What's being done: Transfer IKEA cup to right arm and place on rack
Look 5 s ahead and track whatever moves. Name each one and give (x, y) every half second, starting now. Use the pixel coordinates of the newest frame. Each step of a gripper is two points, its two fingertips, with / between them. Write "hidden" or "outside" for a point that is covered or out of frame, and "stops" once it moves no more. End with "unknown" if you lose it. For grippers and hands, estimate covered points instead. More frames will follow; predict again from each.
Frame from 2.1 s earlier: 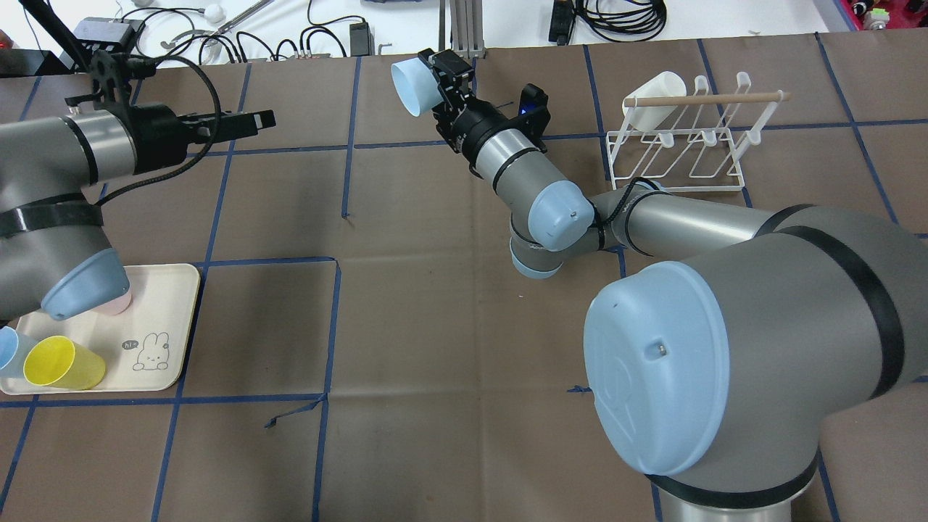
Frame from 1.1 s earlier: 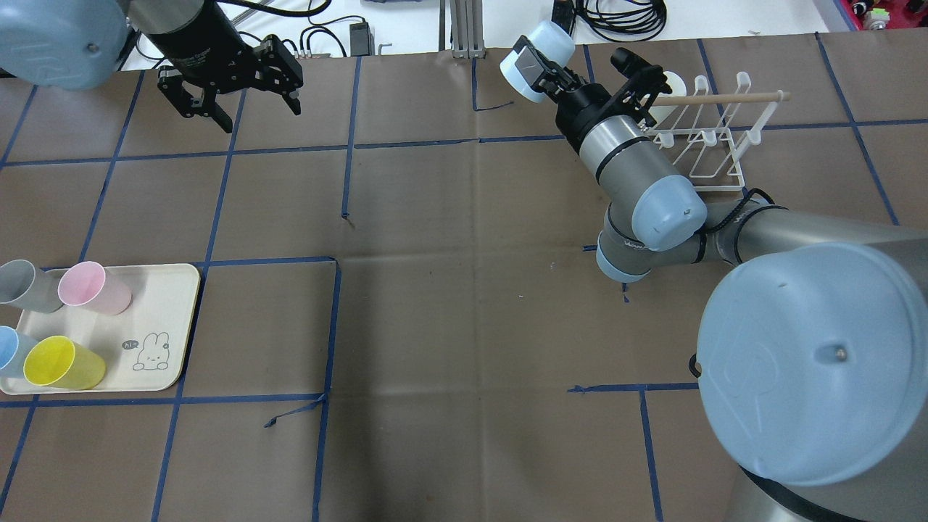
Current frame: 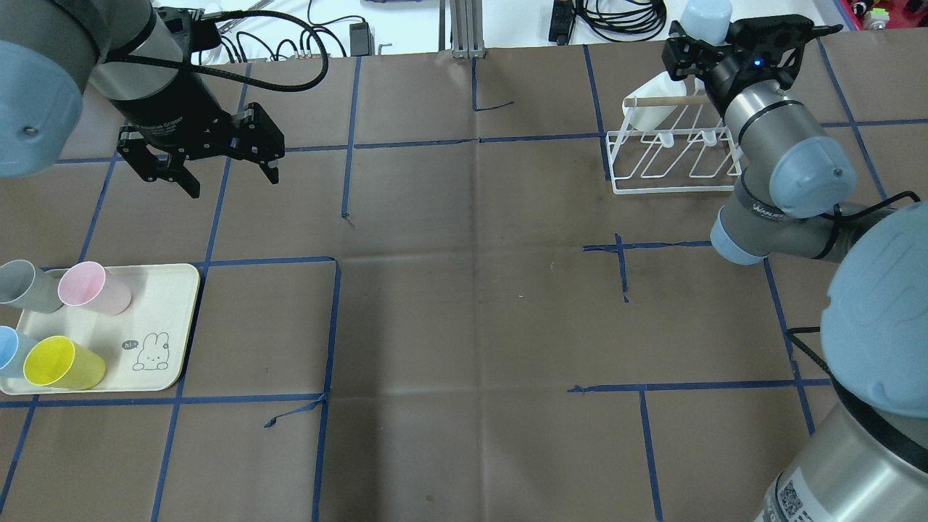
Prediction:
light blue cup: (706, 25) (762, 18) (768, 20) (764, 25) (755, 38) (750, 47) (749, 50) (737, 94) (726, 104) stops
robot's right gripper: (678, 26)/(722, 22) (737, 22)/(782, 15) (742, 24)/(785, 17) (738, 27)/(780, 21) (729, 40)/(770, 34) (725, 51)/(765, 45) (723, 53)/(762, 48) (720, 54)/(767, 48) (722, 46)/(776, 40) (736, 20)/(793, 14) outside

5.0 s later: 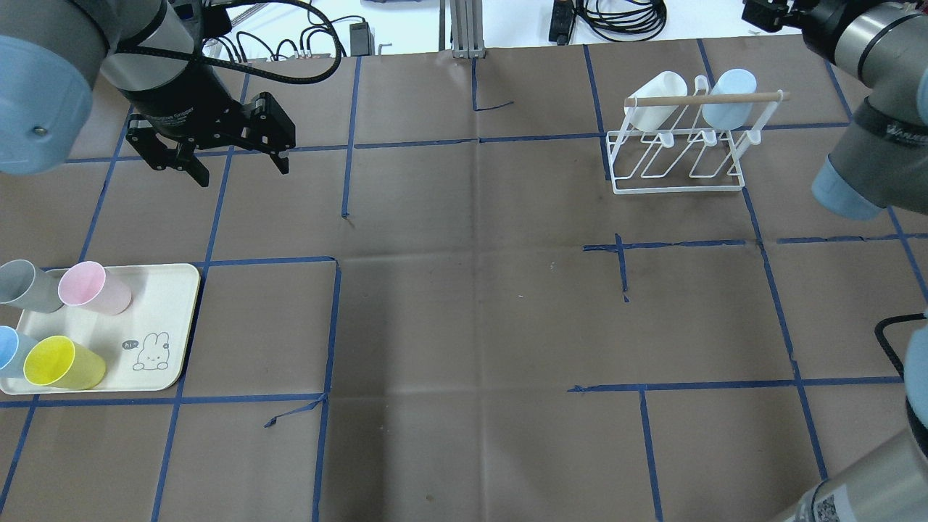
robot's right gripper: outside (742, 20)/(797, 28) (731, 48)/(788, 60) (676, 93)/(736, 106) (624, 146)/(690, 155) (629, 207)/(703, 212) (661, 238)/(741, 236) (639, 242)/(720, 238) (626, 240)/(705, 237) (623, 232)/(702, 229) (623, 230)/(701, 228)

